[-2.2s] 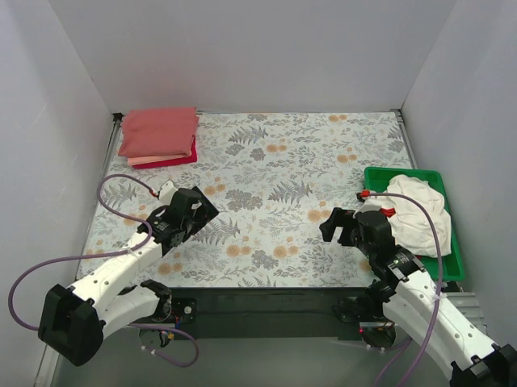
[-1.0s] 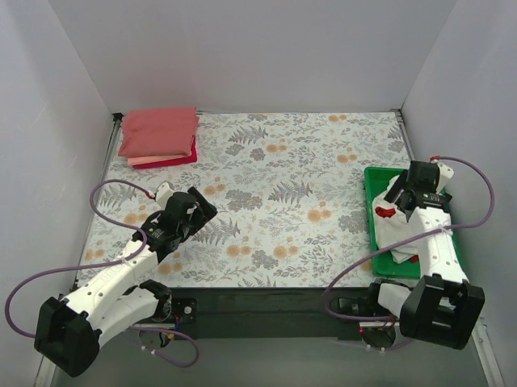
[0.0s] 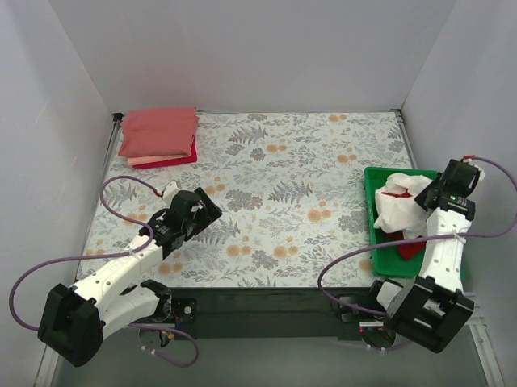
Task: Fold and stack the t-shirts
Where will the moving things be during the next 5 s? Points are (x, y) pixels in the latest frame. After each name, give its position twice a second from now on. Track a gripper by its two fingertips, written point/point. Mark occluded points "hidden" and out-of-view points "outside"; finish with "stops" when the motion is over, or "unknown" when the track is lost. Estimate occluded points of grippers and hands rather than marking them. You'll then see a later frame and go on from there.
white t-shirt with red Coca-Cola print: (403, 206) (371, 161) (332, 146) (286, 202) (283, 206) (283, 206) (281, 204) (267, 192) (257, 176) (260, 181) (275, 132)
robot's left gripper: (199, 226)/(220, 209) (201, 224)/(223, 208) (205, 222)/(226, 207) (203, 235)/(224, 218) (215, 221)/(237, 206) (239, 208)/(241, 207) (236, 211)/(237, 210) (224, 165)/(225, 164) (179, 109)/(180, 109) (180, 63)/(182, 62) (198, 33)/(199, 32)
robot's right gripper: (422, 200)/(427, 203) (434, 134)/(440, 136) (312, 126)/(317, 125) (313, 189)/(337, 181) (306, 228)/(328, 224) (296, 233)/(313, 231) (308, 232)/(308, 232) (304, 193)/(304, 193) (320, 150)/(320, 150) (320, 101)/(320, 101) (318, 54)/(318, 54)

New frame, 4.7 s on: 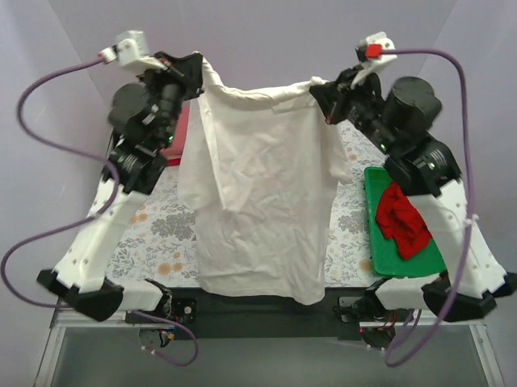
white t-shirt with red Coca-Cola print: (261, 185) (284, 98) (280, 138) (275, 179) (273, 202) (273, 202) (266, 208) (257, 216) (252, 221) (253, 221) (259, 224)
robot's left gripper: (198, 53)/(200, 52) (190, 28)/(192, 28) (208, 175)/(209, 175) (203, 248)/(219, 234) (212, 230)/(233, 215) (206, 241)/(227, 225) (219, 262)/(241, 249) (249, 291)/(276, 292) (257, 249)/(286, 251) (217, 204)/(244, 193) (207, 193)/(231, 181)
robot's right gripper: (313, 85)/(313, 85) (323, 53)/(323, 53) (318, 185)/(318, 185) (312, 248)/(330, 250) (316, 226)/(339, 226) (311, 222)/(334, 222) (299, 202)/(322, 202) (256, 189)/(275, 183) (255, 189)/(275, 180) (284, 230)/(306, 225) (286, 229)/(309, 226)

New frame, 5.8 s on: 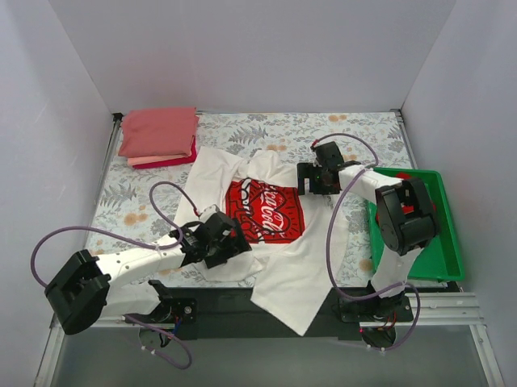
robot's left gripper: (226, 261)/(251, 249) (219, 252)/(246, 238) (195, 264)/(222, 251) (169, 281)/(198, 267) (187, 261)/(211, 247) (197, 256)/(204, 252) (184, 266)/(186, 265) (168, 283)/(190, 268) (193, 230)/(215, 210) (204, 186)/(223, 170) (202, 182)/(221, 166)
robot's right gripper: (299, 193)/(322, 193) (299, 186)/(322, 184) (283, 226)/(305, 221) (286, 223)/(307, 220) (289, 223)/(311, 220) (291, 221)/(313, 219) (290, 221)/(313, 219) (290, 221)/(313, 218) (295, 223)/(318, 220) (292, 174)/(316, 172) (294, 173)/(316, 172)

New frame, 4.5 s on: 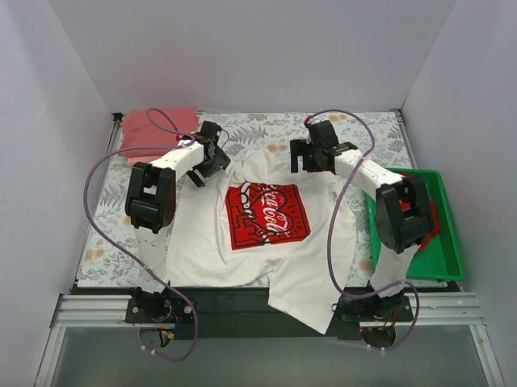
robot's left gripper: (204, 185)/(223, 170) (201, 182)/(220, 166) (197, 182)/(215, 166) (198, 181)/(217, 166) (200, 180)/(219, 164) (198, 181)/(217, 164) (198, 181)/(216, 164) (197, 181)/(216, 164) (197, 180)/(217, 164) (202, 178)/(222, 163) (209, 160)/(230, 146)
robot's right gripper: (292, 169)/(316, 167) (296, 172)/(318, 171) (317, 173)/(340, 175) (278, 175)/(300, 166) (262, 178)/(279, 170) (270, 173)/(276, 170) (286, 166)/(286, 166) (329, 140)/(329, 140) (329, 120)/(345, 109) (320, 126)/(344, 116) (311, 164)/(334, 158)

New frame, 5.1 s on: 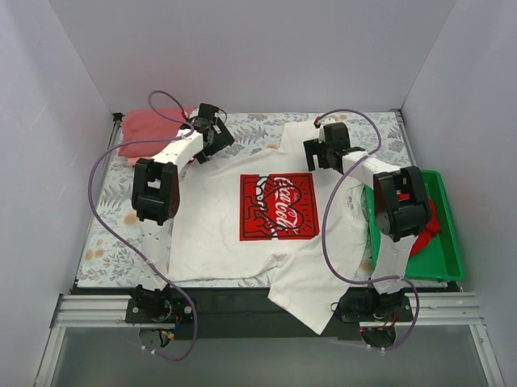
white t-shirt with red Coca-Cola print: (274, 219) (275, 212) (275, 204) (275, 198) stops
robot's left gripper: (209, 160)/(230, 146) (214, 149)/(234, 136) (208, 136)/(225, 120) (210, 132)/(226, 116) (221, 120)/(242, 106) (197, 217)/(217, 198) (171, 250)/(187, 226) (170, 252)/(175, 242) (172, 244)/(172, 243) stops
robot's right gripper: (311, 164)/(334, 158) (318, 158)/(341, 155) (323, 147)/(344, 144) (320, 139)/(340, 134) (319, 128)/(343, 121) (321, 219)/(345, 217) (313, 225)/(337, 221) (310, 230)/(333, 224) (298, 248)/(320, 236) (297, 317)/(309, 295) (306, 316)/(313, 304)

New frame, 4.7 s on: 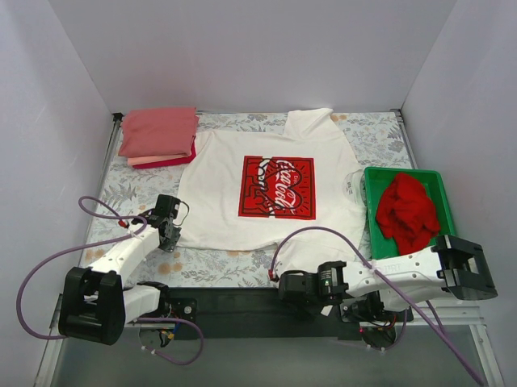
white t-shirt with red Coca-Cola print: (275, 197) (275, 197) (275, 197) (275, 197) (275, 197) (275, 204) (275, 207) (275, 202) (273, 193) (272, 187) (272, 184)
robot's left gripper: (172, 244)/(173, 242) (172, 244)/(173, 243) (171, 247)/(172, 246) (171, 247)/(172, 246) (171, 248)/(172, 246) (167, 253)/(168, 251) (164, 257)/(165, 256) (171, 233)/(172, 232) (177, 210)/(177, 209) (175, 195)/(176, 194) (178, 193)/(178, 192)
robot's right gripper: (305, 316)/(314, 302) (307, 313)/(307, 313) (315, 307)/(315, 307) (315, 307)/(323, 297) (321, 304)/(322, 304) (319, 309)/(319, 309) (324, 313)/(324, 313) (317, 249)/(317, 249) (323, 207)/(323, 207) (330, 187)/(330, 187) (329, 174)/(329, 174)

